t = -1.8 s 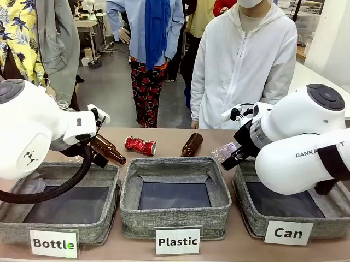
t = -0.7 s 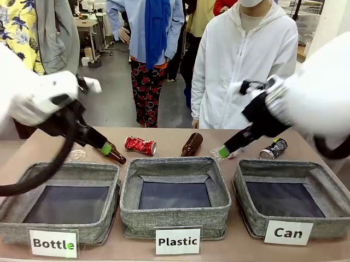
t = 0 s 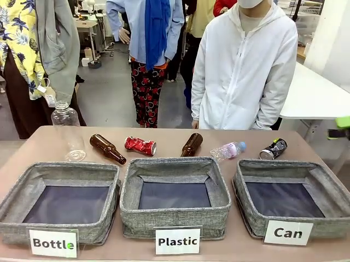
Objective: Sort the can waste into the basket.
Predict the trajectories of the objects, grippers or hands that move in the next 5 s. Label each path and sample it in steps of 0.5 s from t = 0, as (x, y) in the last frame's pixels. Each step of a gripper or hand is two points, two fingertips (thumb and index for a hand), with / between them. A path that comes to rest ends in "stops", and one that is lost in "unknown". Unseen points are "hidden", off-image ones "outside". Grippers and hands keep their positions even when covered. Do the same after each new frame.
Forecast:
small plastic water bottle with pink label: (229, 151) (229, 151) (229, 151) (229, 151) (229, 151) (229, 151) (217, 162) (202, 177) (188, 192) (190, 196) (191, 195)
hand on the right: outside outside outside outside outside (225, 144)/(232, 152) (214, 154)/(222, 162) (200, 166)/(209, 175) (187, 179)/(197, 187) (199, 146)/(202, 153) (217, 99)/(211, 105)
robot's left gripper: outside outside outside outside outside (94, 159)/(81, 160) (92, 159)/(80, 160) (125, 139)/(108, 139) (66, 178)/(60, 172) (52, 171)/(47, 167) (117, 140)/(101, 138)
robot's right gripper: (325, 135)/(333, 122) outside stops

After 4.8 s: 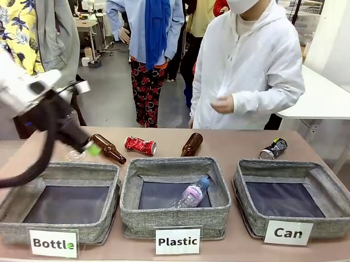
large clear plastic bottle: (69, 132) (69, 132) (69, 132) (69, 132) (69, 132) (69, 132) (69, 132) (82, 134) (113, 140) (144, 145) (169, 166)
hand on the left: (193, 125)/(190, 129) (190, 126)/(188, 130) (191, 125)/(188, 129) (189, 126)/(185, 130) (177, 125)/(172, 128) (134, 118)/(125, 116) (91, 110)/(78, 104) (84, 111)/(68, 102) (122, 113)/(107, 108) (159, 115)/(145, 113) (184, 135)/(187, 138)
robot's left gripper: (95, 155)/(83, 152) (133, 136)/(117, 127) (145, 130)/(126, 122) (147, 128)/(131, 119) (146, 126)/(146, 110) (144, 128)/(152, 113) (125, 121)/(135, 101) (15, 123)/(26, 91) outside outside (48, 97)/(53, 80)

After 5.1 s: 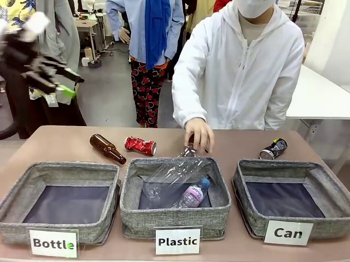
small plastic water bottle with pink label: (191, 195) (193, 200) (190, 203) stops
large clear plastic bottle: (173, 174) (177, 185) (177, 188) stops
crushed red can: (141, 146) (141, 146) (141, 146) (141, 146) (141, 146) (141, 146) (141, 145) (141, 142) (138, 136) (130, 121) (104, 113)
hand on the left: (186, 145)/(196, 149) (199, 121)/(214, 126) (193, 123)/(189, 125) (192, 122)/(189, 125) (191, 121)/(189, 125) (192, 123)/(190, 127) (195, 124)/(192, 128) stops
hand on the right: outside outside outside outside outside outside outside outside outside (222, 117)/(217, 124) (200, 124)/(198, 132)
robot's left gripper: (68, 95)/(74, 79) (82, 98)/(90, 85) (104, 114)/(110, 99) (127, 134)/(135, 120) (136, 144)/(143, 132) (141, 159)/(147, 146) (142, 154)/(144, 148) (142, 149)/(142, 148) (141, 150)/(141, 149) (136, 129)/(136, 129) (105, 133)/(105, 133)

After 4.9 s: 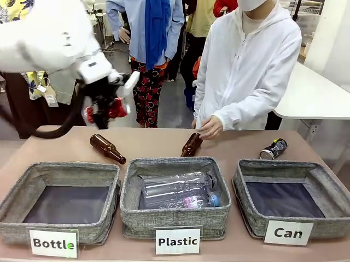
crushed red can: (107, 111) (90, 124) (84, 135) (77, 123) hidden hidden hidden hidden (159, 112) (240, 130) (285, 170)
brown glass bottle: (191, 147) (190, 140) (184, 130) (140, 145) (94, 185) (79, 200) (71, 193) (70, 193) (70, 194) (73, 198) (77, 204)
hand on the left: (196, 126)/(194, 129) (194, 123)/(191, 128) (192, 121)/(190, 125) outside outside outside (191, 122)/(189, 127) (190, 123)/(188, 128) stops
hand on the right: (201, 124)/(198, 133) (196, 122)/(196, 130) (190, 116)/(189, 123) (151, 124)/(145, 134) (104, 152)/(96, 163) (103, 165)/(98, 177) (180, 117)/(176, 124) (209, 127)/(209, 133) outside outside outside
robot's left gripper: (114, 127)/(114, 127) (80, 149)/(80, 149) (93, 151)/(93, 151) (56, 140)/(56, 140) outside outside outside (49, 137)/(49, 137) (161, 126)/(161, 126) (253, 149)/(253, 149) (288, 194)/(288, 194)

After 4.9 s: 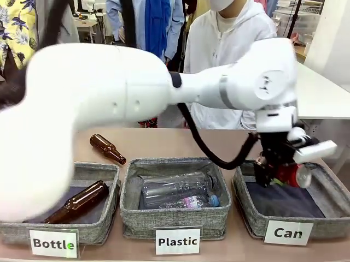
crushed red can: (284, 171) (288, 168) (282, 159) (283, 184) (282, 199) stops
brown glass bottle: (77, 204) hidden hidden hidden hidden hidden hidden (85, 205) stops
brown glass bottle: (107, 149) (107, 149) (107, 149) (107, 149) (107, 149) hidden hidden hidden (66, 201) stops
hand on the left: (188, 124)/(185, 128) outside outside outside outside outside outside (98, 157)/(88, 161) (136, 133)/(128, 135) (169, 122)/(164, 123) outside
robot's left gripper: (283, 189)/(283, 189) (289, 185)/(289, 185) (278, 175)/(286, 171) (275, 177)/(292, 169) (271, 177)/(295, 165) (270, 173)/(295, 161) (256, 162)/(280, 151) (209, 154)/(230, 148) (200, 153)/(217, 143) (169, 138)/(181, 123) (101, 110)/(106, 102)
robot's right gripper: outside outside outside outside outside outside outside outside (330, 163)/(328, 150) (322, 165)/(321, 152) (268, 147)/(270, 130)

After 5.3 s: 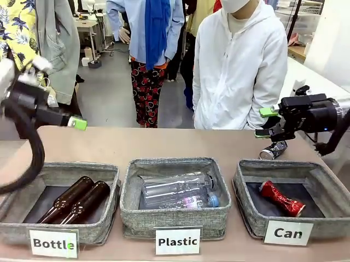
robot's right gripper: (255, 134)/(260, 112) (262, 135)/(267, 113) (259, 136)/(264, 114) (264, 142)/(261, 124) (307, 136)/(286, 131) (319, 136)/(294, 132) (309, 138)/(283, 136) (294, 146)/(269, 141) (291, 148)/(270, 136) (287, 149)/(266, 137) (285, 156)/(264, 146)

